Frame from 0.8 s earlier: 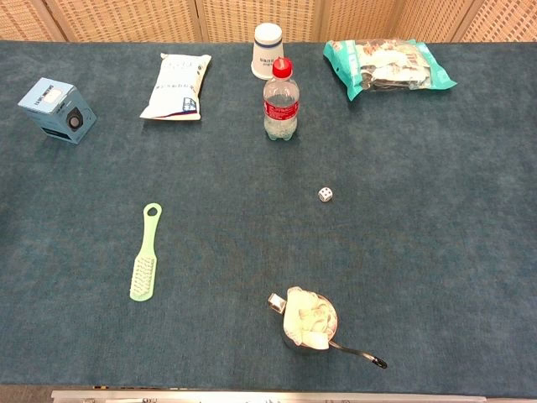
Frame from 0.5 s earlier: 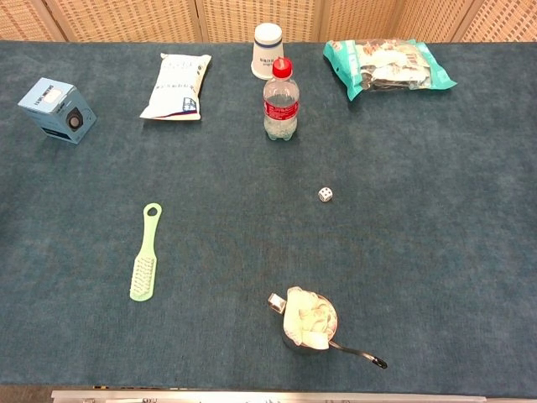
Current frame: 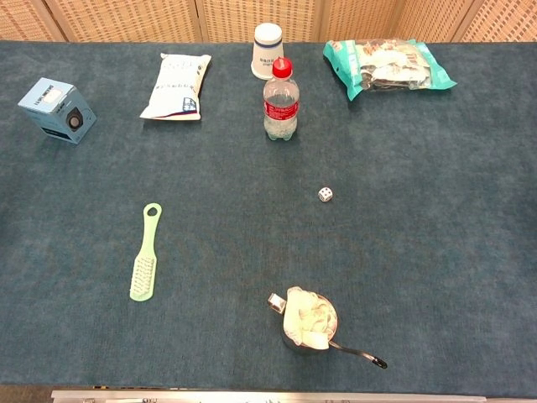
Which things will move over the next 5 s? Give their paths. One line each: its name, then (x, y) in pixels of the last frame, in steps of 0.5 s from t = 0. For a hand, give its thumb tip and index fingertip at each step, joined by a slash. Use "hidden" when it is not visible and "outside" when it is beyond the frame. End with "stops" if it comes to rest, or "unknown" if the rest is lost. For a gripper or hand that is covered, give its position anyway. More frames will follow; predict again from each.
small white die: (326, 195) (326, 195) (326, 195) (326, 195) (326, 195) (326, 195) (326, 195) (326, 196) (331, 201) (336, 205) (336, 205)
silver five-fingered robot hand: outside outside (415, 119)/(389, 131) (377, 135)/(356, 152) (355, 148)/(337, 163) (341, 159)/(326, 173) (336, 168)/(323, 182) (334, 173)/(323, 187) (339, 181)/(326, 195) (354, 184)/(339, 198) (382, 167)/(362, 179)

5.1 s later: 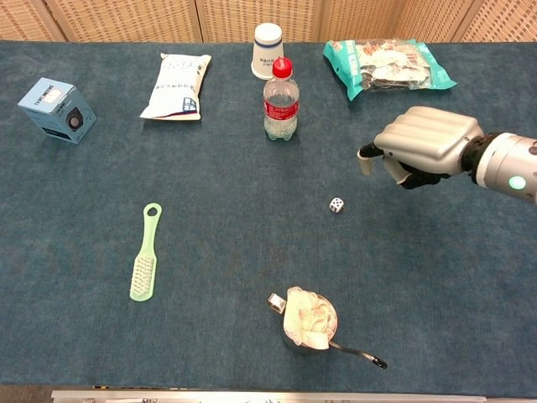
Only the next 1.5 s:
silver five-fingered robot hand: (388, 162)/(367, 173) (500, 120)/(483, 128) outside outside

